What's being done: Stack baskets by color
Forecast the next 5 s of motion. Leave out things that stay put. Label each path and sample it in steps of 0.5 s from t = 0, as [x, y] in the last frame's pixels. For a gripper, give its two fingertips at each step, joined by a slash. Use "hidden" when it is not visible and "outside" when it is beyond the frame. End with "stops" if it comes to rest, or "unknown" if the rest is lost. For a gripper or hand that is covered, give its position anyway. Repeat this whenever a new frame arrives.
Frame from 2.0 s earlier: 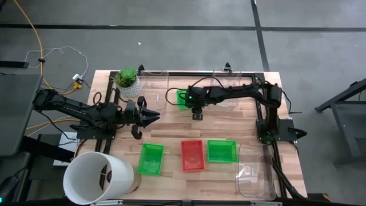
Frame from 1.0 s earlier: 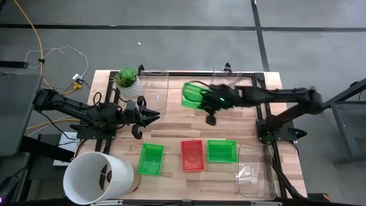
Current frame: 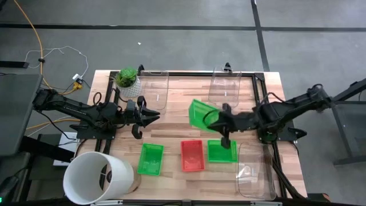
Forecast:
green basket: [205, 116] [212, 141] [218, 143] [222, 146] [221, 146] stops
robot's right gripper: [207, 128]/[207, 128] [213, 151]/[213, 151] [224, 153]/[224, 153] [223, 158]/[223, 158] [223, 157]/[223, 157] [223, 158]/[223, 157] [225, 159]/[225, 150] [229, 144]/[231, 137] [214, 127]/[215, 122] [214, 123]/[215, 117] [214, 125]/[215, 118]

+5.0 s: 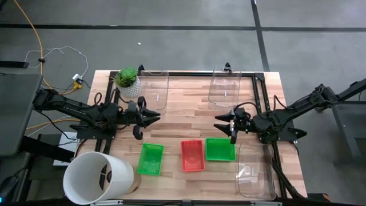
green basket: [150, 159] [150, 159] [150, 159] [150, 159] [150, 155] [151, 148] [163, 129] [180, 126] [199, 134] [219, 141] [218, 143]
robot's left gripper: [160, 115]/[160, 118] [171, 113]/[172, 118] [166, 133]/[170, 139] [156, 152]/[162, 156] [158, 154]/[164, 158] [162, 153]/[163, 154] [168, 138]/[168, 138] [172, 123]/[172, 123] [196, 136]/[196, 136] [221, 153]/[221, 153] [220, 155]/[220, 155]
robot's right gripper: [214, 125]/[215, 118] [214, 125]/[215, 118] [214, 125]/[215, 118] [214, 125]/[215, 118] [214, 125]/[215, 118] [214, 124]/[215, 118] [222, 114]/[222, 107] [226, 109]/[226, 102] [238, 95]/[239, 88] [240, 91]/[242, 84] [239, 92]/[241, 85]

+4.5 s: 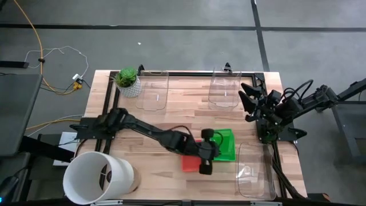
robot's left gripper: [221, 153]/[221, 153] [220, 155]/[220, 155] [220, 153]/[220, 154] [221, 147]/[221, 152] [220, 145]/[219, 153] [209, 128]/[210, 135] [174, 123]/[173, 128] [162, 124]/[161, 125] [158, 113]/[158, 113] [154, 106]/[154, 106] [153, 106]/[153, 106]
robot's right gripper: [240, 91]/[242, 84] [239, 92]/[241, 85] [238, 92]/[240, 85] [238, 92]/[240, 85] [238, 92]/[240, 85] [237, 92]/[240, 85] [233, 96]/[236, 89] [232, 96]/[235, 90] [229, 102]/[231, 95] [224, 109]/[225, 102] [237, 149]/[241, 145]

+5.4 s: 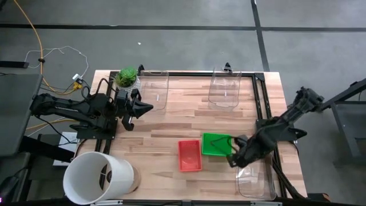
clear plastic bin: [255, 171] [255, 171] [256, 170] [256, 169] [246, 146] [235, 118] [223, 89] [232, 78] stops
robot's right gripper: [237, 164]/[245, 162] [235, 164]/[242, 162] [238, 164]/[239, 164] [239, 165]/[239, 165] [230, 159]/[230, 159] [217, 111]/[217, 111] [212, 88]/[212, 88] [212, 77]/[212, 77] [215, 78]/[215, 78] [217, 79]/[217, 79] [214, 79]/[214, 79]

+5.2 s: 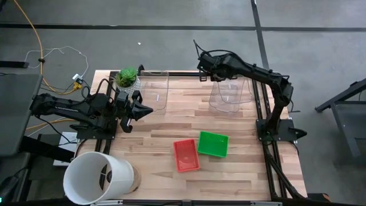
clear plastic bin: [233, 80] [232, 86] [231, 89] [230, 92] stops
robot's left gripper: [153, 110]/[153, 110] [152, 113]/[152, 113] [151, 116]/[151, 116] [151, 116]/[151, 116] [151, 116]/[151, 116] [152, 114]/[152, 114] [153, 111]/[153, 111] [155, 108]/[155, 108] [158, 109]/[158, 109] [166, 94]/[167, 97] [169, 93]/[176, 97]
robot's right gripper: [215, 77]/[215, 77] [215, 80]/[215, 80] [218, 82]/[218, 82] [216, 86]/[216, 86] [215, 86]/[219, 86] [217, 84]/[226, 78] [213, 100]/[219, 94] [216, 105]/[218, 98] [216, 102]/[217, 95] stops

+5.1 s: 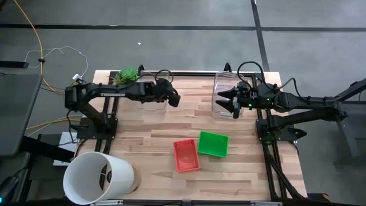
clear plastic bin: [228, 93] [228, 93] [228, 93] [228, 93] [228, 93] [228, 93] [227, 94] [226, 94] [226, 94] [222, 94] [220, 93]
clear plastic bin: [228, 96] [228, 96] [228, 96] [228, 96] [228, 96] [228, 96] [227, 97] [226, 97] [226, 97] [222, 96] [220, 96]
clear plastic bin: [153, 91] [153, 91] [156, 90] [164, 78] [187, 76] [220, 80] [220, 81] [220, 79] [221, 76] [220, 81] [220, 84]
robot's left gripper: [168, 93]/[175, 96] [164, 96]/[172, 98] [167, 101]/[169, 101] [173, 91]/[173, 91] [193, 87]/[193, 87] [224, 91]/[224, 91] [228, 93]/[228, 93] [219, 93]/[219, 93] [224, 85]/[224, 85] [226, 96]/[226, 96] [218, 98]/[218, 98]
robot's right gripper: [216, 101]/[217, 94] [216, 100]/[217, 94] [216, 100]/[217, 94] [220, 93]/[220, 87] [234, 71]/[239, 66] [237, 67]/[244, 63] stops

